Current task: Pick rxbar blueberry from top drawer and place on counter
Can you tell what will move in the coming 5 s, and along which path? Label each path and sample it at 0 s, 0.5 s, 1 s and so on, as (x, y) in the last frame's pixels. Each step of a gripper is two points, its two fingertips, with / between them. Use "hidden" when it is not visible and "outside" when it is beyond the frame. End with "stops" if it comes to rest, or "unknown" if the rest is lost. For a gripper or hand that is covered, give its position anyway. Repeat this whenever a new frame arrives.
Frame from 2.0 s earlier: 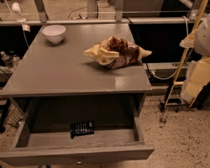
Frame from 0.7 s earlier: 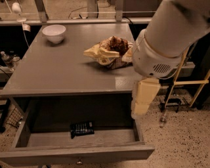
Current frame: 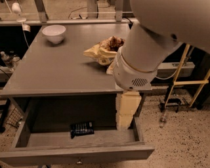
robot gripper with yellow fingers: (121, 129)/(108, 72) (116, 138)/(106, 87) (109, 150)/(104, 102) (101, 148)/(102, 106) (93, 145)/(98, 109) (88, 143)/(96, 109) (86, 142)/(94, 108) (86, 140)/(97, 108) (84, 138)/(96, 108) (80, 138)/(92, 109) (74, 141)/(85, 112)

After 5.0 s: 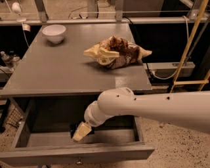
dark blue RXBAR snack bar: (82, 129) (82, 129) (82, 129) (82, 129) (82, 129) (82, 129) (82, 129) (82, 129) (84, 127) (87, 126) (90, 125)
robot gripper with yellow fingers: (74, 141)/(85, 112) (72, 142)/(83, 114) (70, 143)/(81, 115) (69, 143)/(80, 116) (68, 144)/(78, 116) (70, 143)/(80, 117) (71, 140)/(80, 118) (73, 134)/(78, 123) (76, 130)/(78, 125) (79, 128)/(81, 123) (81, 125)/(83, 122)

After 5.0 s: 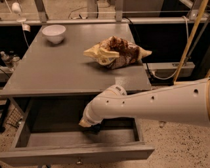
dark blue RXBAR snack bar: (90, 125) (95, 126) (101, 127) (108, 127) hidden hidden hidden hidden hidden (86, 76) (86, 71)
robot gripper with yellow fingers: (81, 125)/(83, 122) (85, 126)/(87, 123) (91, 128)/(93, 124) (96, 126)/(99, 123) (95, 127)/(97, 123) (89, 123)/(91, 119) (74, 108)/(77, 104) (74, 99)/(76, 95) (74, 91)/(76, 86) (74, 83)/(76, 78) (74, 77)/(76, 73)

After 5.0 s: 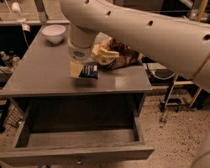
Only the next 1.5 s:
dark blue RXBAR snack bar: (86, 71) (85, 71) (85, 74) (86, 76)
robot gripper with yellow fingers: (74, 77)/(76, 73) (74, 77)/(75, 73) (73, 80)/(76, 70) (73, 82)/(76, 67)

